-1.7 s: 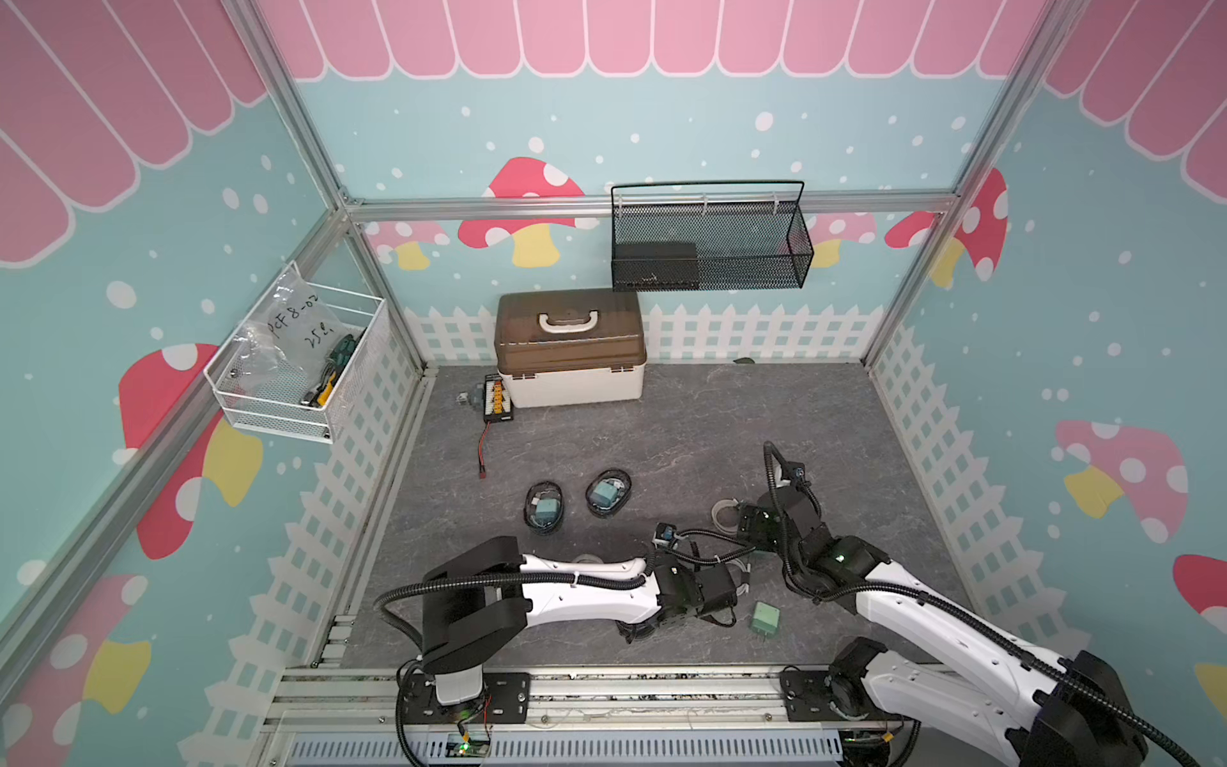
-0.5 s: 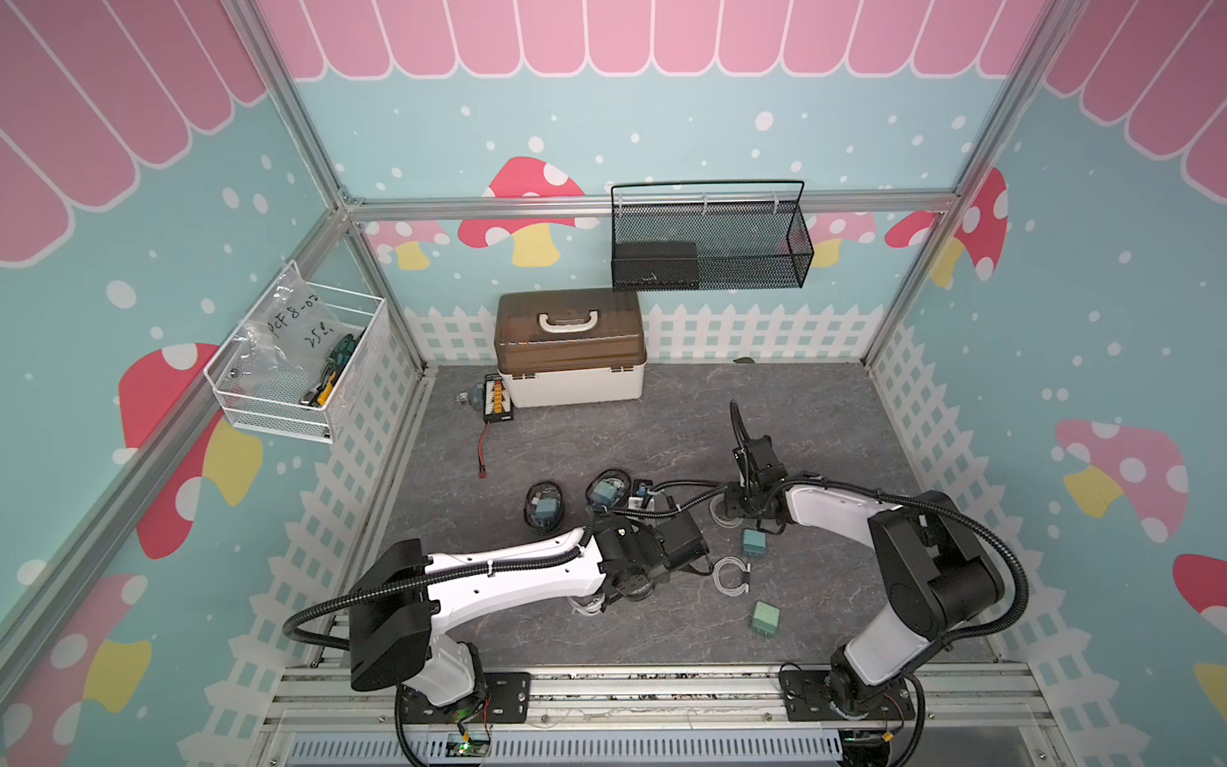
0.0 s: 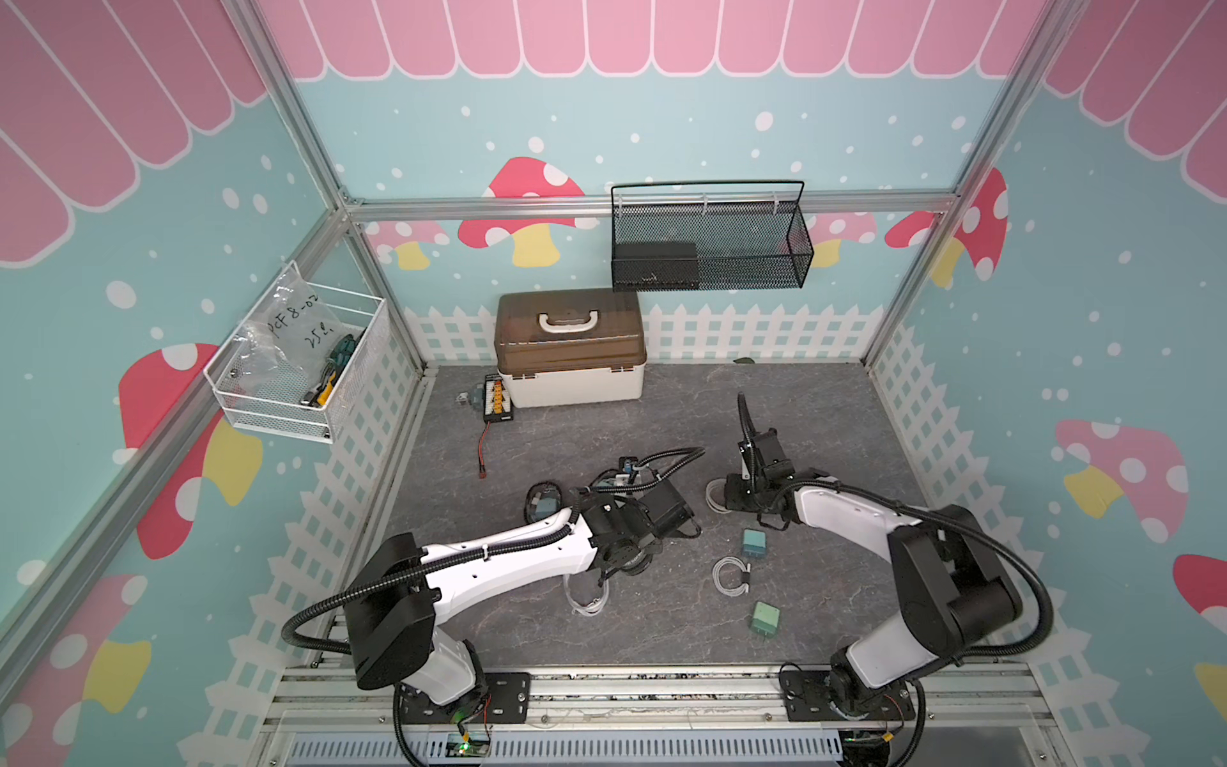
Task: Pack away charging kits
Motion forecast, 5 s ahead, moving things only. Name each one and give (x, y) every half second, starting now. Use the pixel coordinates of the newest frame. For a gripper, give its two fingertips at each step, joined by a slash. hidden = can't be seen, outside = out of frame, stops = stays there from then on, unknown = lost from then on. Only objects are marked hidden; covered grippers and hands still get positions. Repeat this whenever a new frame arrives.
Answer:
round black zip pouch: (633, 552) (655, 535) (677, 518) stops
right gripper: (729, 502)/(730, 489) (718, 509)/(719, 497) (707, 516)/(708, 504) (703, 517)/(705, 505) (711, 515)/(713, 499) (718, 513)/(722, 493) (725, 515)/(729, 492) (731, 523)/(736, 499) (735, 532)/(742, 509) (733, 543)/(745, 528) (736, 555)/(748, 540)

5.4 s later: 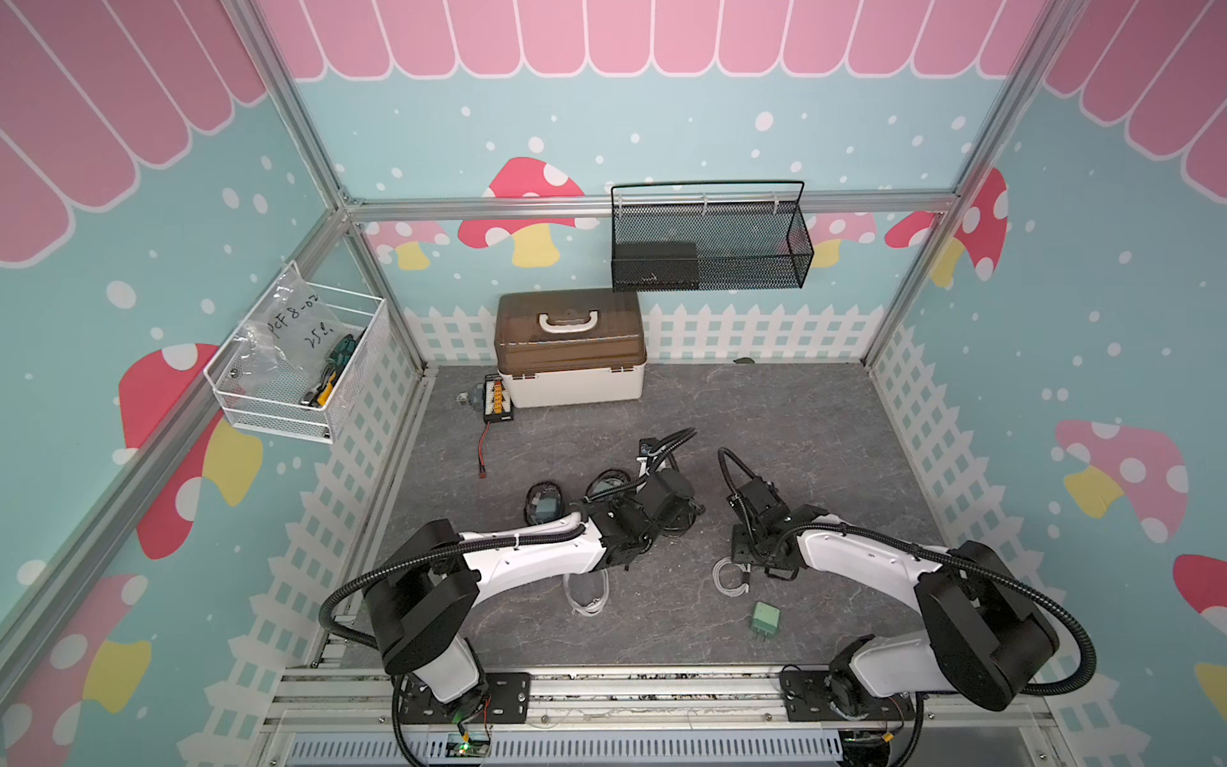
left gripper: (698, 516)/(692, 506) (699, 516)/(694, 506) (700, 517)/(694, 506) (696, 518)/(691, 505) (691, 518)/(685, 503) (689, 520)/(688, 501) (687, 522)/(689, 500) (682, 525)/(679, 504) (670, 533)/(661, 507) (659, 538)/(656, 509) (653, 539)/(656, 509)
right gripper: (736, 558)/(748, 543) (733, 550)/(744, 536) (709, 538)/(713, 520) (700, 534)/(702, 514) (697, 533)/(698, 512) (711, 536)/(713, 511) (710, 543)/(711, 516) (697, 532)/(697, 512) (709, 529)/(709, 502) (705, 528)/(705, 503) (696, 527)/(696, 507)

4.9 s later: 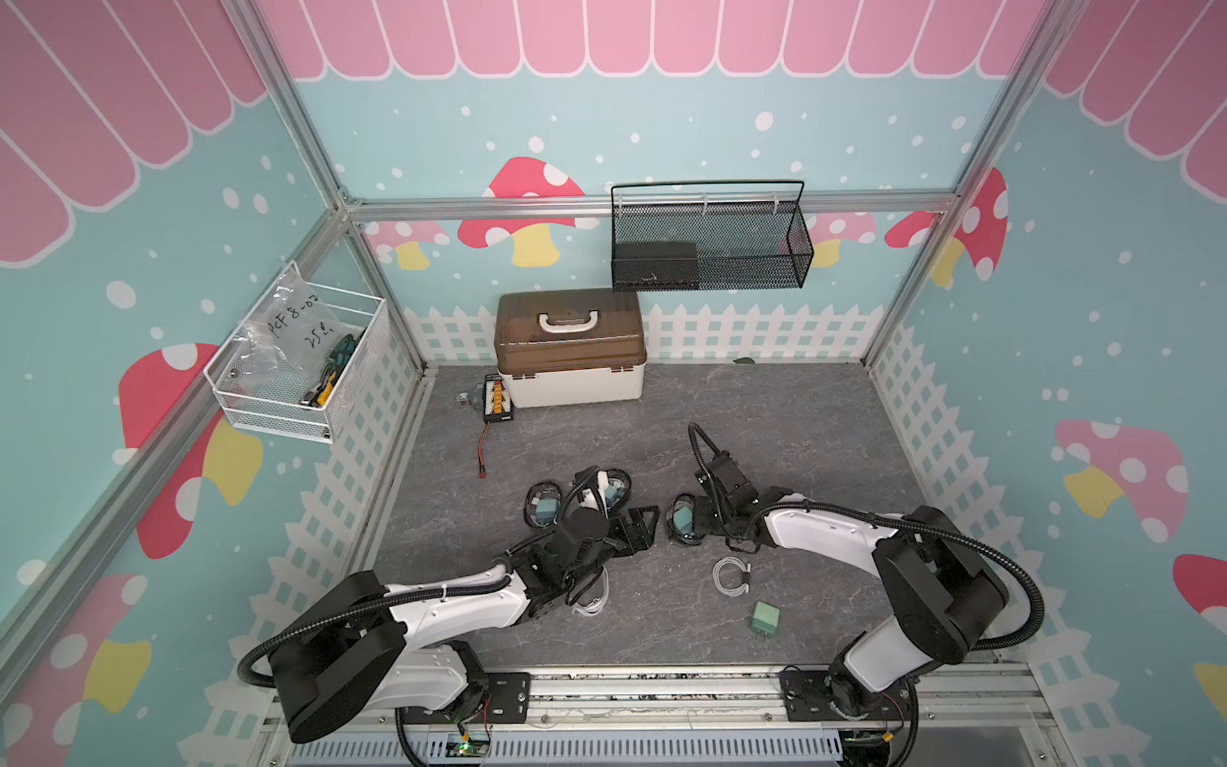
round black zip pouch: (688, 518) (687, 519) (687, 520) (688, 520) (690, 523) (680, 501) (668, 473) (656, 445) (652, 444) (643, 436) (633, 429)
coiled white cable: (686, 518) (686, 519) (687, 520) hidden hidden hidden hidden (654, 437) (652, 442) (643, 434) (633, 427)
teal charger cube: (683, 518) (684, 519) (685, 522) (686, 523) (688, 525) (680, 505) (669, 479) (658, 454) (651, 456) (644, 448) (636, 442)
left gripper: (650, 541)/(654, 510) (665, 531)/(664, 507) (679, 521)/(675, 502) (682, 519)/(678, 502) (684, 524)/(680, 509) (673, 511)/(668, 495) (659, 493)/(652, 477) (645, 475)/(636, 458) (644, 473)/(634, 456) (637, 463)/(627, 447) (630, 453)/(619, 439)
right gripper: (696, 527)/(696, 506) (696, 527)/(696, 508) (697, 526)/(697, 510) (698, 525)/(698, 510) (701, 530)/(701, 515) (697, 524)/(704, 509) (690, 516)/(707, 500) (684, 508)/(711, 491) (649, 526)/(665, 492) (633, 505)/(651, 477) (628, 488)/(644, 467)

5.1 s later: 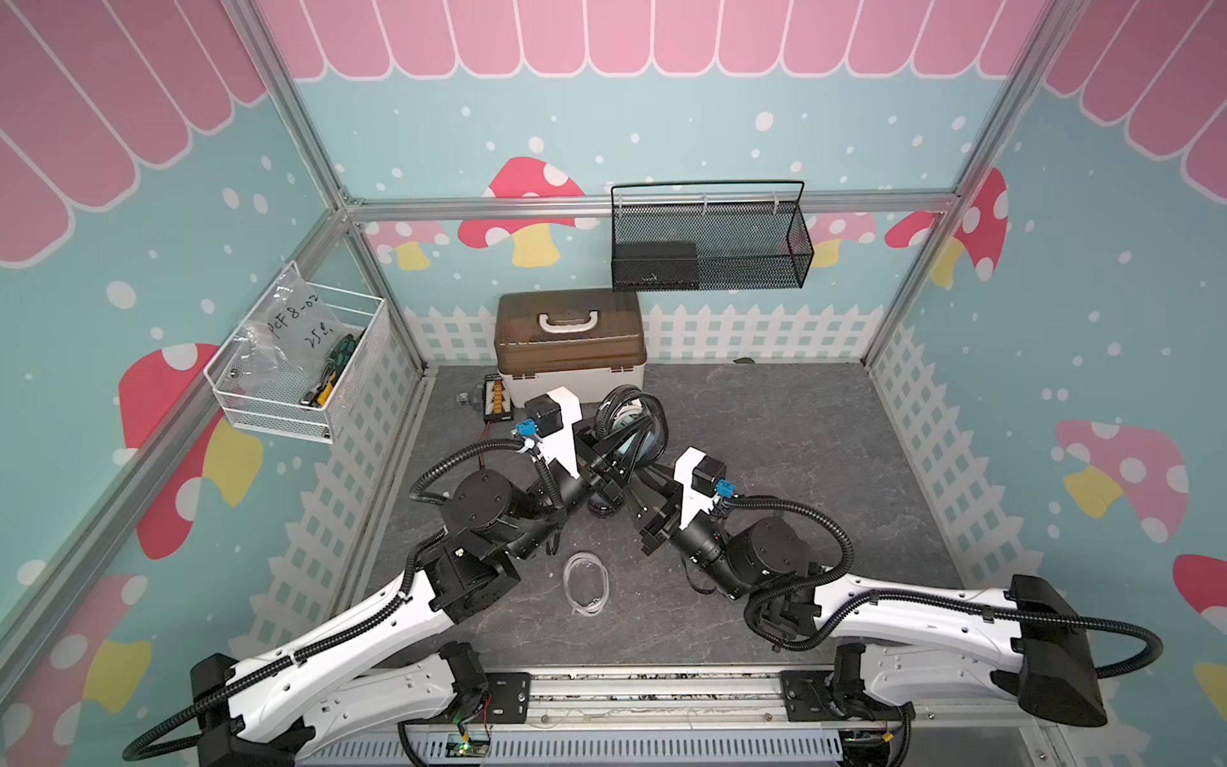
round black zip pouch: (631, 428) (627, 428) (622, 430) (619, 441) (623, 453) (638, 474) (650, 491) (666, 492) (671, 491) (665, 453) (663, 431)
coiled white cable: (631, 426) (627, 426) (622, 428) (619, 439) (623, 451) (638, 472) (650, 490) (666, 492) (671, 489) (665, 451) (663, 430)
teal charger cube: (635, 441) (627, 440) (621, 442) (621, 454) (624, 465) (638, 487) (649, 504) (668, 503) (671, 499) (660, 462) (658, 439)
left gripper: (629, 451)/(617, 437) (627, 450)/(615, 436) (624, 451)/(613, 438) (621, 463)/(609, 449) (620, 476)/(610, 462) (627, 496)/(622, 481) (639, 510)/(637, 493) (660, 510)/(657, 493) (671, 512)/(665, 495) (684, 491)/(665, 483) (677, 453)/(660, 451)
right gripper: (627, 485)/(642, 466) (626, 482)/(639, 466) (629, 478)/(640, 464) (646, 471)/(655, 458) (654, 465)/(660, 454) (666, 453)/(672, 446) (673, 458)/(677, 450) (681, 466)/(685, 456) (684, 466)/(688, 456) (690, 422)/(696, 414) (690, 408)/(696, 401)

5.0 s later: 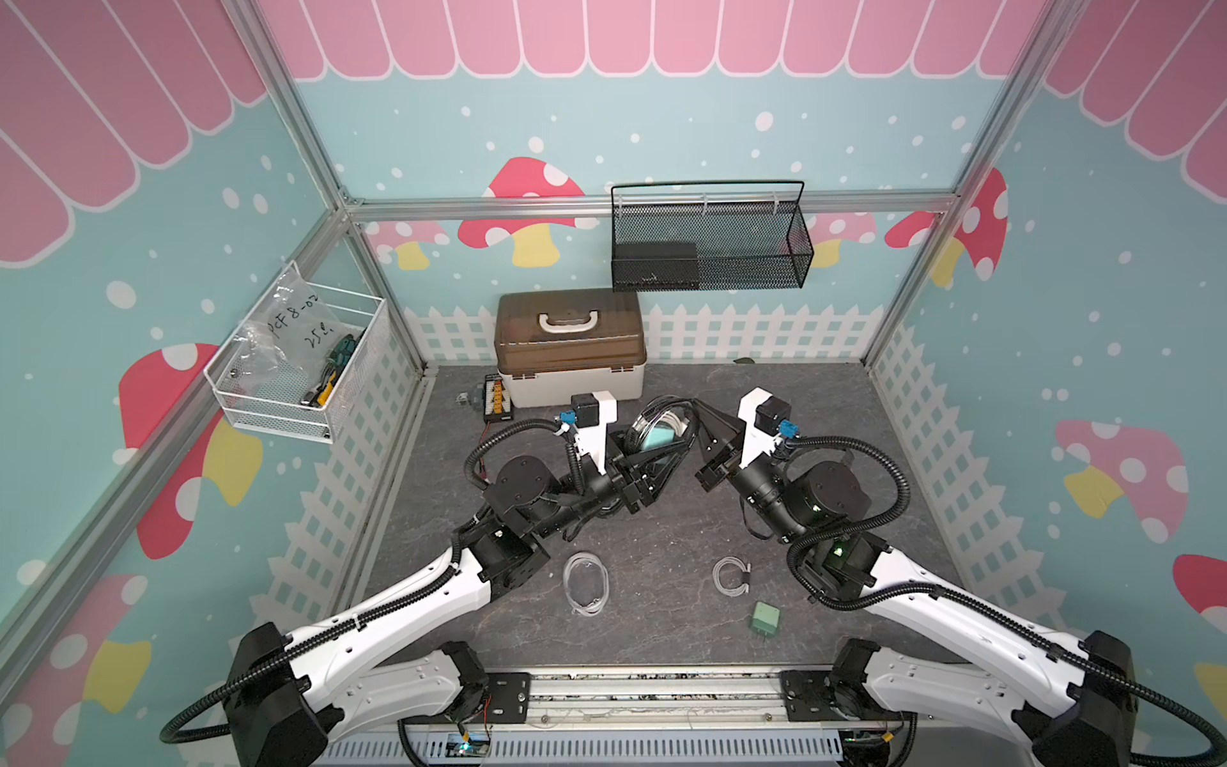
round black zip pouch: (663, 431) (656, 439) (647, 450) (644, 465) (646, 472) (643, 475) (673, 485) (675, 489) (665, 497) stops
coiled white cable: (663, 430) (656, 437) (647, 448) (644, 464) (646, 472) hidden hidden hidden hidden hidden (665, 497)
teal charger cube: (658, 439) (652, 449) (644, 459) (643, 473) (649, 477) (645, 477) hidden hidden hidden hidden (663, 500)
left gripper: (677, 453)/(660, 451) (660, 460)/(646, 453) (646, 471)/(636, 458) (641, 483)/(633, 467) (642, 490)/(636, 474) (645, 489)/(641, 474) (683, 495)/(679, 479) (686, 500)/(683, 487) (675, 516)/(665, 500) (667, 547)/(658, 531) (659, 579)/(651, 561)
right gripper: (690, 408)/(696, 401) (684, 412)/(690, 405) (675, 424)/(681, 418) (667, 441)/(675, 433) (666, 452)/(675, 440) (688, 458)/(724, 423) (721, 462)/(761, 439) (736, 497)/(750, 472) (750, 525)/(765, 502) (744, 547)/(754, 522) (737, 569)/(744, 542)

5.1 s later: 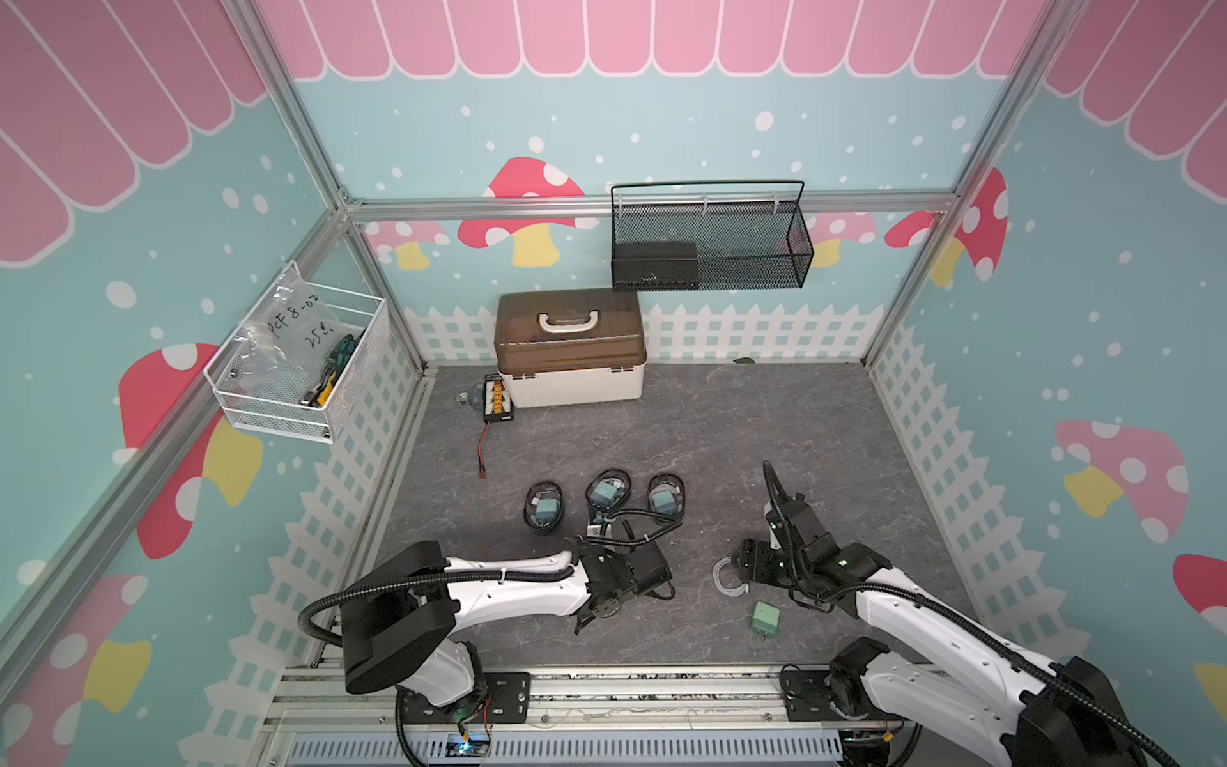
coiled white cable: hidden hidden hidden (621, 582) (629, 580) (639, 578) (651, 575) (661, 571) stops
small coiled white cable: (730, 575) (730, 575) (730, 575) (730, 575) (727, 576) (719, 577) (697, 572) (675, 572) stops
left gripper: (658, 585)/(650, 568) (666, 581)/(659, 565) (674, 576)/(666, 561) (679, 571)/(671, 556) (681, 565)/(673, 552) (682, 561)/(675, 547) (682, 560)/(675, 547) (680, 563)/(675, 550) (679, 572)/(673, 555) (675, 576)/(670, 556) (667, 581)/(663, 554)
right gripper: (736, 573)/(742, 546) (730, 576)/(736, 550) (727, 579)/(731, 557) (728, 583)/(731, 565) (728, 584)/(730, 568) (724, 583)/(726, 568) (705, 577)/(707, 561) (685, 570)/(687, 555) (678, 565)/(682, 551) stops

